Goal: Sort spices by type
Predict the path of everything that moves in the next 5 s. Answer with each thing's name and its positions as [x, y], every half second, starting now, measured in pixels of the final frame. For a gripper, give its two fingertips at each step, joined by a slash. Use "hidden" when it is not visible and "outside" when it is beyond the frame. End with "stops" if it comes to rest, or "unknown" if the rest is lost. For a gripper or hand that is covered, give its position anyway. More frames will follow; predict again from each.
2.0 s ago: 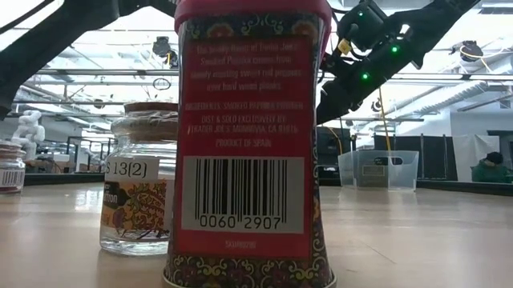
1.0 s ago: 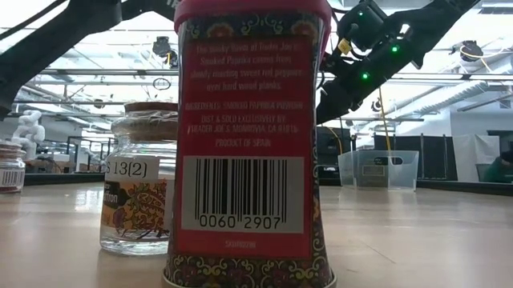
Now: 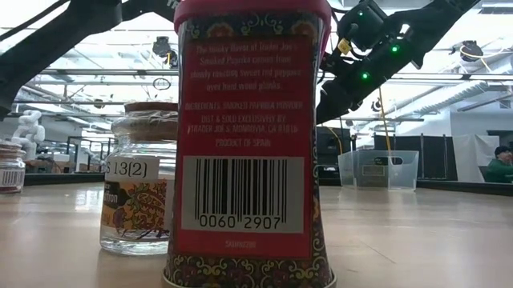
robot's left gripper: [267, 147]/[267, 147] [261, 149]/[261, 149] [265, 150]/[265, 150] [261, 148]/[261, 148] [254, 110]/[254, 110] [237, 31]/[237, 31] [196, 40]/[196, 40] [175, 43]/[174, 43] [169, 51]/[168, 50] [171, 71]/[171, 71] [182, 85]/[182, 85]
robot's right gripper: [305, 126]/[311, 124] [305, 126]/[311, 124] [305, 126]/[311, 124] [305, 126]/[311, 124] [299, 120]/[303, 123] [288, 87]/[286, 97] [281, 18]/[271, 32] outside outside outside outside

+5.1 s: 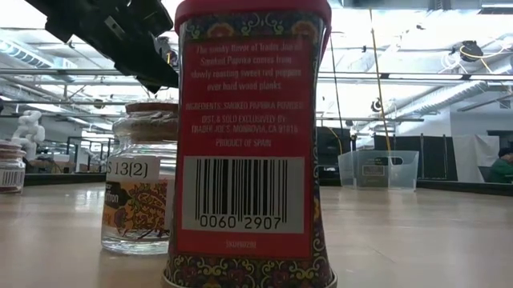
red smoked paprika tin: [249, 146] [249, 146] [249, 146] [249, 146] [245, 146] [238, 146] [246, 146] [246, 147] [251, 143] [265, 121] [279, 98]
robot's right gripper: outside [361, 37]/[236, 10] [342, 51]/[218, 22] [331, 47]/[206, 23] [324, 81]/[197, 66] [318, 75]/[193, 65] [322, 72]/[212, 68] [315, 73]/[212, 72] [318, 84]/[235, 82] [315, 83]/[267, 87] [289, 72]/[268, 78]

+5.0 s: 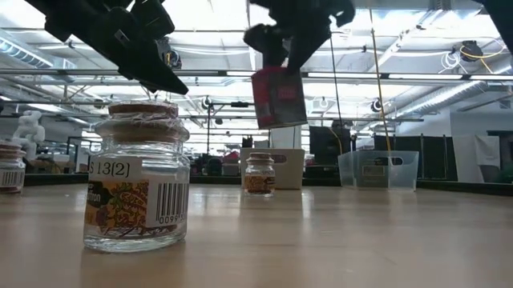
red smoked paprika tin: [279, 98] [285, 111] [282, 123] [280, 142] [279, 160] [278, 166] stops
robot's left gripper: [186, 92]/[185, 92] [184, 95]/[184, 94] [184, 95]/[184, 94] [184, 95]/[184, 95] [184, 95]/[184, 95] [184, 95]/[184, 94] [184, 95]/[184, 94] [184, 95]/[184, 94] [184, 95]/[184, 94] [179, 100]/[179, 100] [175, 104]/[175, 104]
robot's right gripper: [289, 72]/[268, 78] [286, 93]/[279, 97] [281, 105]/[278, 108] [279, 134]/[278, 134] [281, 151]/[280, 151] [284, 153]/[283, 152] [284, 153]/[284, 152] [285, 153]/[285, 153] [284, 147]/[283, 147] [274, 127]/[273, 130] [272, 118]/[267, 124]

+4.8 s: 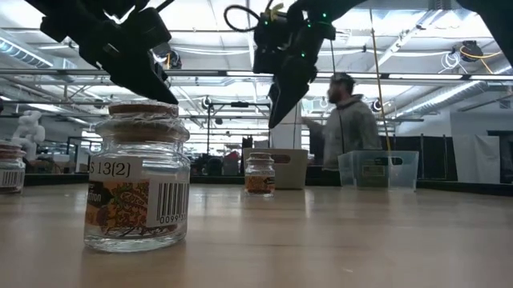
corked glass saffron jar: [260, 175] [260, 175] [260, 175] [260, 175] [260, 175] [260, 175] [259, 175] [265, 171] [283, 140] [318, 90] [397, 63]
robot's left gripper: [175, 105]/[175, 105] [179, 100]/[179, 100] [178, 101]/[178, 101] [175, 124]/[175, 124] [182, 136]/[181, 136] [182, 136]/[182, 136] [182, 136]/[182, 136] [182, 136]/[182, 136] [178, 134]/[177, 134] [204, 82]/[203, 81] [203, 84]/[202, 84]
robot's right gripper: [274, 123]/[271, 127] [270, 108]/[259, 115] [248, 90]/[235, 98] [258, 144]/[246, 147] [263, 168]/[252, 163] [258, 169]/[248, 164] [262, 170]/[254, 166] [263, 169]/[257, 166] [284, 139]/[278, 140] [312, 69]/[305, 77] [384, 47]/[370, 60]

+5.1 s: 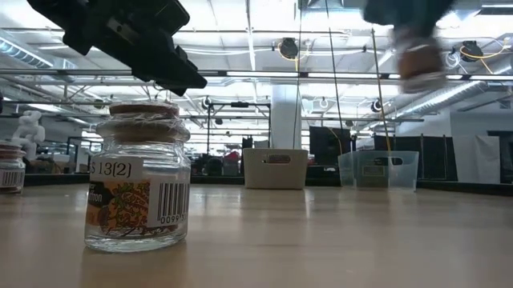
corked glass saffron jar: [419, 58] [511, 36] hidden hidden hidden hidden hidden hidden hidden hidden hidden
robot's left gripper: [203, 84]/[202, 84] [203, 84]/[202, 84] [204, 83]/[203, 83] [211, 70]/[211, 69] stops
robot's right gripper: [413, 41]/[396, 56] outside outside outside outside outside outside outside outside outside outside

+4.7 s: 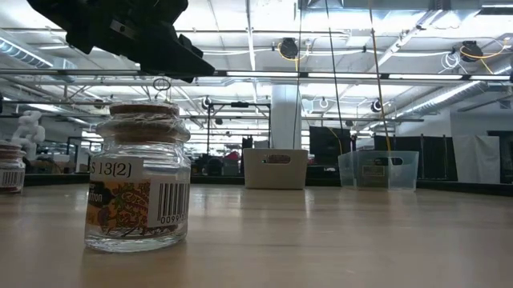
robot's left gripper: [211, 71]/[210, 71] [211, 71]/[210, 71] [210, 81]/[210, 80] [167, 48]/[166, 48] [141, 40]/[140, 40] [101, 36]/[100, 35] [86, 2]/[84, 1] [86, 4]/[84, 3] stops
robot's right gripper: outside outside outside/[402, 12] outside outside/[144, 4] outside/[143, 7] [116, 56]/[120, 80] [110, 88]/[115, 104] [118, 101]/[122, 113] [122, 107]/[126, 120] [127, 113]/[131, 126]

